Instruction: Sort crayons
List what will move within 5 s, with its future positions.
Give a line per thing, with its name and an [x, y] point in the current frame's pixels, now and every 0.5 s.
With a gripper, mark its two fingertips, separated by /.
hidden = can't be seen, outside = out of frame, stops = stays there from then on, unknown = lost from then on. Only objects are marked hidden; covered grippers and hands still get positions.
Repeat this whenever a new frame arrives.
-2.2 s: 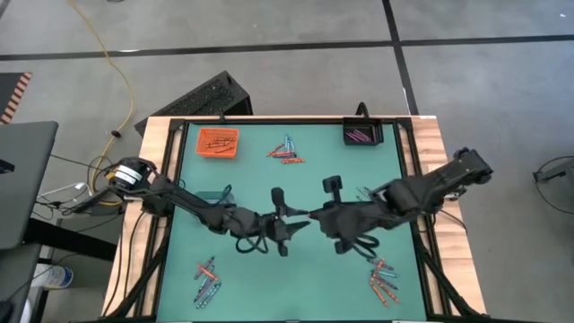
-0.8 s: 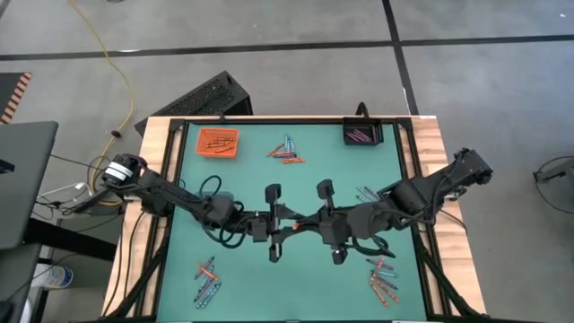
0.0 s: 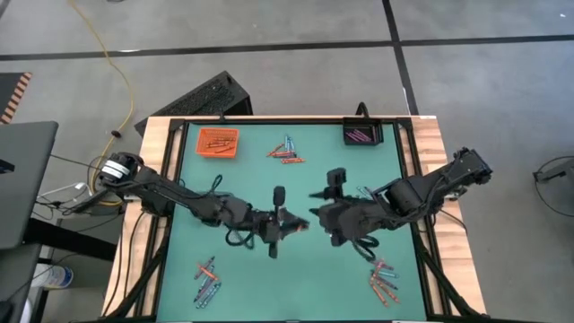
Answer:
orange crayon: [299, 228] hidden hidden hidden hidden hidden [221, 146] stops
robot's left gripper: [309, 221]/[309, 222] [262, 165]/[262, 165] [227, 142]/[227, 143] [214, 141]/[214, 142] [213, 141]/[214, 147] [222, 147]/[222, 153] [245, 181]/[244, 188] [270, 225]/[267, 232] [281, 244]/[278, 250] stops
robot's right gripper: [311, 210]/[311, 196] [336, 220]/[337, 203] [352, 236]/[355, 220] [351, 239]/[355, 223] [350, 239]/[353, 223] [357, 249]/[359, 232] [385, 271]/[379, 255] [383, 273]/[375, 258] [384, 269]/[377, 257] [386, 268]/[380, 258] [384, 267]/[381, 262]

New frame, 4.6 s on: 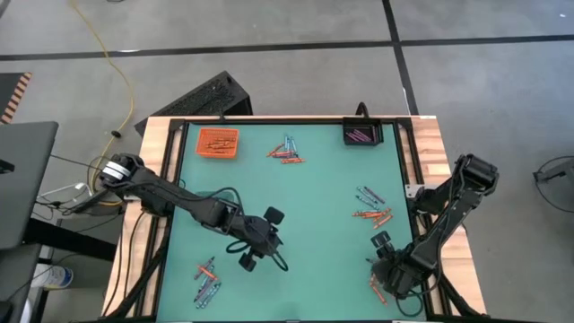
orange crayon: hidden hidden hidden [369, 273] [346, 260] [313, 222] [293, 184] [292, 166] [289, 155] [289, 164] hidden
robot's left gripper: [283, 245]/[279, 252] [285, 246]/[281, 253] [285, 246]/[281, 253] [284, 246]/[280, 252] [280, 225]/[277, 231] [282, 187]/[279, 193] [283, 145]/[282, 151] [287, 138]/[285, 145] [294, 151]/[292, 160] [293, 165]/[293, 166] [283, 158]/[283, 158]
robot's right gripper: [386, 267]/[381, 258] [385, 267]/[382, 263] [385, 267]/[384, 266] [382, 271]/[382, 271] [349, 256]/[349, 256] [319, 218]/[319, 218] [298, 182]/[298, 182] [295, 156]/[295, 156] [295, 155]/[295, 155] [294, 168]/[294, 167] [305, 173]/[307, 160]

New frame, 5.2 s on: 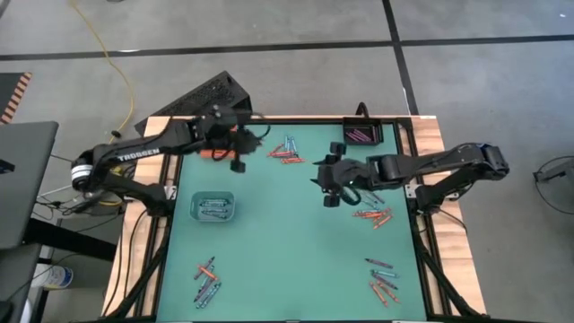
robot's left gripper: [262, 141]/[262, 141] [230, 125]/[230, 125] [223, 136]/[223, 137] [221, 138]/[221, 139] [221, 138]/[222, 142] [232, 141]/[232, 146] [234, 182]/[232, 188] [218, 232]/[216, 238] [211, 263]/[208, 270] [211, 270]/[208, 276] [210, 271]/[207, 277]
robot's right gripper: [311, 179]/[313, 165] [313, 206]/[313, 194] [315, 218]/[315, 206] [315, 218]/[315, 206] [315, 218]/[315, 206] [315, 218]/[315, 206] [315, 226]/[314, 214] [317, 246]/[314, 233] [315, 251]/[313, 238] stops

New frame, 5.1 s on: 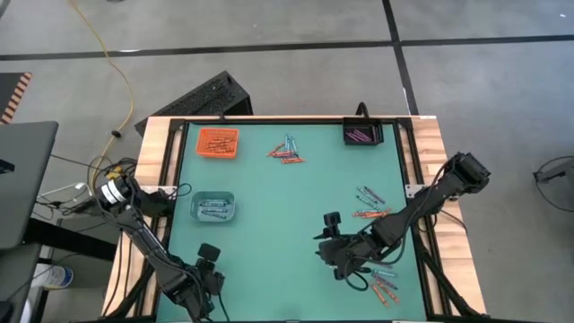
robot's left gripper: [211, 271]/[208, 277] [212, 271]/[210, 277] [213, 273]/[211, 278] [211, 277]/[211, 277] [213, 277]/[213, 277] [231, 240]/[230, 241] [234, 165]/[234, 166] [229, 129]/[229, 129] [222, 134]/[222, 134] [221, 142]/[221, 143] [219, 138]/[219, 144]
robot's right gripper: [316, 251]/[314, 239] [316, 252]/[313, 239] [316, 252]/[313, 239] [316, 251]/[313, 239] [316, 251]/[313, 239] [316, 251]/[314, 239] [315, 252]/[313, 239] [315, 253]/[313, 241] [313, 252]/[311, 240] [313, 252]/[312, 240] [326, 242]/[325, 230]

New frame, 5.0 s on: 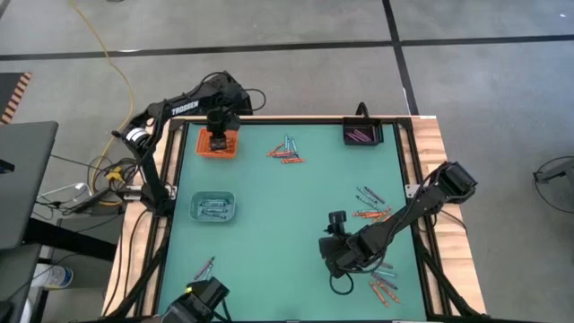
blue crayon: [365, 201] hidden hidden hidden hidden hidden hidden hidden hidden hidden [309, 251]
robot's left gripper: [219, 138]/[219, 144] [232, 148]/[231, 154] [245, 189]/[243, 197] [256, 230]/[252, 238] [258, 244]/[253, 252] [258, 244]/[254, 252] [258, 244]/[254, 252] [260, 238]/[257, 246] [275, 222]/[273, 230] [295, 223]/[294, 232] [308, 241]/[306, 250]
robot's right gripper: [326, 242]/[325, 230] [354, 210]/[355, 199] [368, 198]/[372, 191] [363, 201]/[367, 194] [361, 204]/[364, 198] [359, 203]/[360, 200] [358, 202]/[358, 202] [345, 204]/[345, 204] [316, 217]/[316, 217] [307, 243]/[307, 243] [309, 257]/[309, 257]

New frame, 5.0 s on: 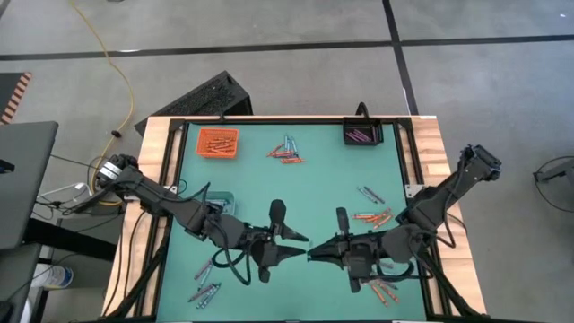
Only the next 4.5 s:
robot's left gripper: [308, 241]/[306, 250] [310, 246]/[308, 255] [310, 250]/[309, 250] [281, 229]/[281, 229] [230, 208]/[230, 208] [212, 204]/[212, 204] [212, 203]/[213, 206] [213, 203]/[213, 208] [227, 205]/[227, 210] [231, 208]/[231, 213]
robot's right gripper: [309, 257]/[309, 257] [305, 253]/[305, 253] [305, 254]/[305, 253] [310, 237]/[309, 223] [330, 239]/[329, 226] [339, 250]/[337, 237] [358, 244]/[358, 232] [377, 253]/[378, 241] [375, 262]/[376, 252] [376, 264]/[377, 256]

